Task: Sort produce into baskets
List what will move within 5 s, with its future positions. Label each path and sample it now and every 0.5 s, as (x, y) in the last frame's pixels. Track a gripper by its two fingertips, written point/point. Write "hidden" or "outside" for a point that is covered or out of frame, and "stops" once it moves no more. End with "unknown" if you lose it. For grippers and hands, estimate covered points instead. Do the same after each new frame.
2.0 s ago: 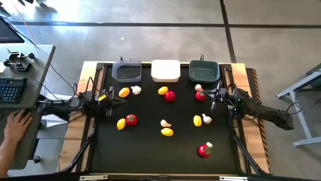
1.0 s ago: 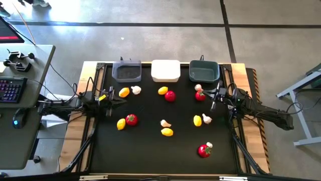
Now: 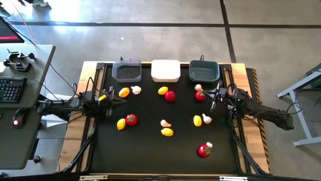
left gripper: (127, 101)/(127, 102) (127, 101)/(127, 102) (127, 101)/(127, 102) (127, 100)/(127, 101) (126, 99)/(126, 100) (125, 96)/(126, 97) (124, 92)/(125, 93) stops
right gripper: (202, 91)/(202, 93) (202, 91)/(202, 93) (202, 91)/(202, 93) (203, 89)/(203, 91) (204, 87)/(204, 88) (203, 86)/(203, 88) (201, 85)/(201, 87) (197, 88)/(196, 89) (195, 83)/(191, 89) (185, 83)/(181, 89) (175, 83)/(171, 89)

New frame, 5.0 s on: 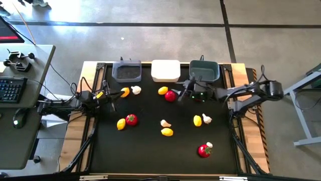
yellow lemon: (163, 90) (163, 90) (163, 90) (163, 90) (163, 90) hidden hidden hidden hidden (200, 73) (199, 73)
right gripper: (175, 83)/(171, 89) (166, 83)/(161, 88) (160, 84)/(155, 90) (162, 86)/(156, 92) (164, 88)/(157, 94) (165, 89)/(159, 94) (165, 89)/(159, 94) (162, 86)/(157, 90) (186, 75)/(181, 78) (202, 71)/(196, 74) (201, 71)/(195, 75)

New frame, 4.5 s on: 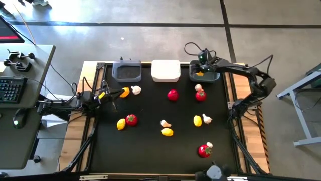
right gripper: (202, 71)/(196, 74) (201, 71)/(195, 75) (200, 71)/(194, 75) (201, 71)/(192, 75) (200, 65)/(190, 70) (190, 69)/(183, 74) (180, 74)/(177, 77) (179, 83)/(178, 84) (185, 88)/(182, 92) (195, 93)/(188, 102) (202, 93)/(192, 102)

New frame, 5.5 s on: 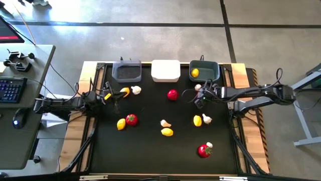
red tomato with green stem: (200, 96) (200, 96) (199, 97) (199, 98) (199, 99) (193, 97) (180, 89) (167, 82) (156, 78) (153, 76) (154, 75)
left gripper: (127, 92)/(127, 93) (127, 92)/(127, 93) (127, 91)/(127, 92) (127, 92)/(127, 93) (128, 93)/(128, 94) (128, 92)/(128, 93) (127, 90)/(128, 91) (127, 88)/(127, 90) (137, 81)/(137, 84) (147, 74)/(149, 80) (145, 68)/(150, 78)
right gripper: (204, 94)/(193, 101) (204, 94)/(193, 101) (203, 94)/(194, 102) (202, 94)/(195, 102) (202, 95)/(195, 103) (195, 93)/(190, 101) (182, 85)/(178, 92) (169, 77)/(166, 83) (159, 73)/(156, 78) (156, 71)/(154, 76) (157, 70)/(154, 76)

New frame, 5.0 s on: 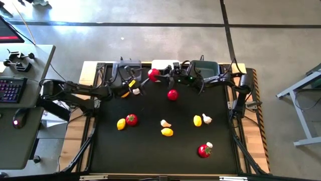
red tomato with green stem: (154, 75) (154, 72) (153, 74) (151, 74) (151, 75) (151, 75) (146, 71) (134, 66) (130, 65) (131, 67) (133, 70)
left gripper: (145, 68)/(150, 78) (149, 69)/(152, 80) (149, 70)/(152, 81) (150, 70)/(152, 80) (150, 70)/(152, 81) (150, 71)/(152, 81) (145, 67)/(147, 77) (132, 62)/(135, 71) (129, 60)/(132, 70) (130, 63)/(133, 73) (131, 65)/(135, 75)

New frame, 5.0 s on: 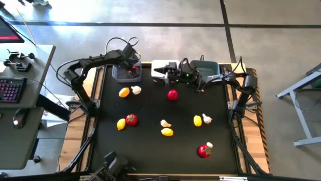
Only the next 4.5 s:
left gripper: (131, 65)/(135, 75) (132, 65)/(135, 75) (132, 64)/(136, 74) (132, 64)/(137, 74) (133, 63)/(138, 74) (135, 61)/(138, 70) (139, 63)/(139, 70) (137, 71)/(138, 73) (135, 76)/(136, 77) (134, 77)/(134, 78)
right gripper: (153, 69)/(152, 77) (153, 69)/(152, 77) (153, 69)/(152, 77) (153, 69)/(152, 77) (153, 69)/(152, 77) (153, 70)/(152, 78) (153, 76)/(151, 84) (151, 82)/(148, 90) (144, 84)/(140, 92) (135, 84)/(132, 93)

